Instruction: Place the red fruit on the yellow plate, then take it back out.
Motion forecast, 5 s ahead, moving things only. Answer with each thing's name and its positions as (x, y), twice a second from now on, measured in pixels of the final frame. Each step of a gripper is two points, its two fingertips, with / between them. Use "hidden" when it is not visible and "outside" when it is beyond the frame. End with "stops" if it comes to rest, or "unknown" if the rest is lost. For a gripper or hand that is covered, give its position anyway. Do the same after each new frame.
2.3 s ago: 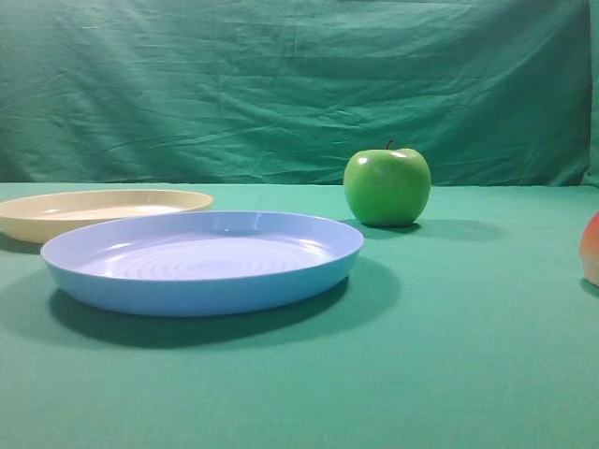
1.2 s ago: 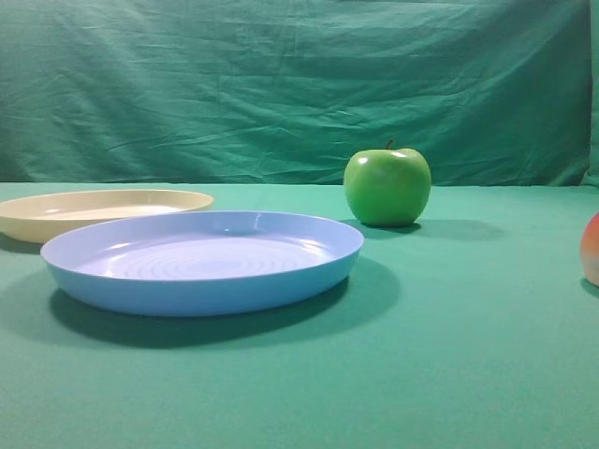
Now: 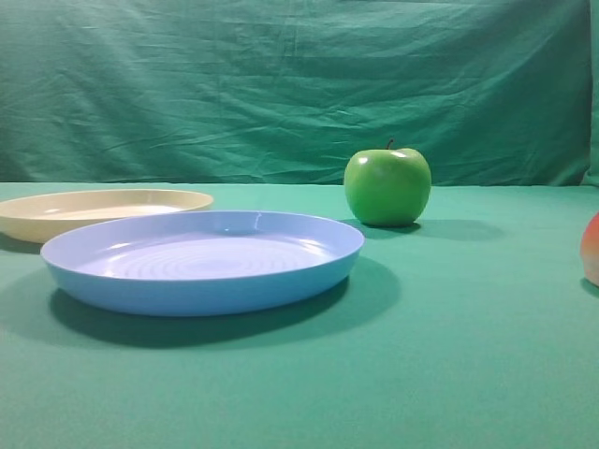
red fruit: (597, 245) (597, 245) (597, 245) (597, 241) (597, 238) (597, 234) (556, 131) hidden (145, 87) (123, 179) (121, 195)
black robot gripper: outside outside outside outside outside outside (543, 160)/(578, 146) outside (124, 107)/(176, 99) (96, 173)/(162, 167) (84, 140)/(171, 142)

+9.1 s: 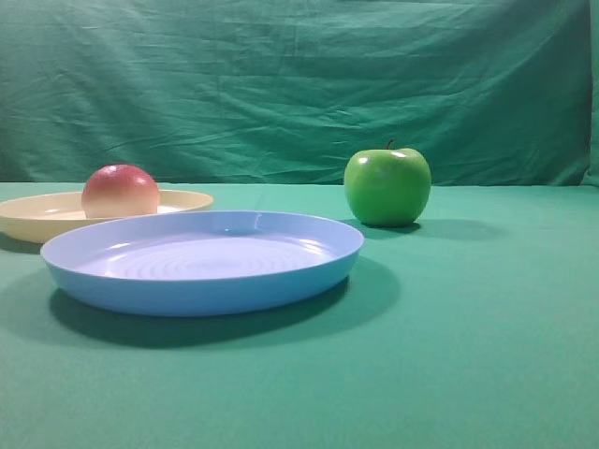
black robot gripper: outside outside outside outside outside outside outside outside outside (68, 142)/(155, 144) (89, 213)/(158, 202)

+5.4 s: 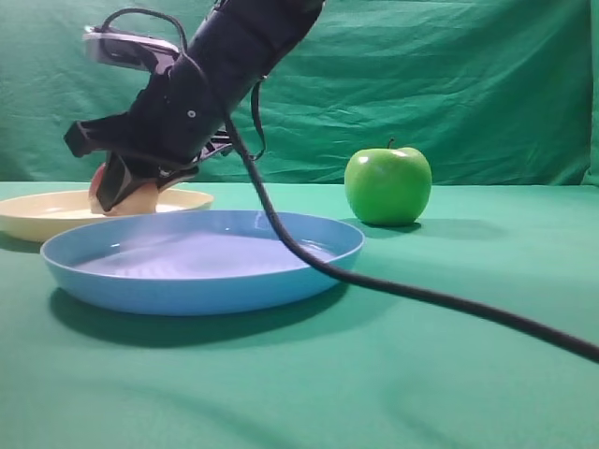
red fruit: (124, 189) (197, 43) (373, 21) (544, 6) (582, 162) (596, 227) (594, 239) stops
black robot gripper: (104, 209)/(150, 194) (171, 53)/(215, 49) outside outside (573, 243)/(597, 238) (545, 252)/(597, 248) (545, 100)/(597, 98) outside outside outside outside

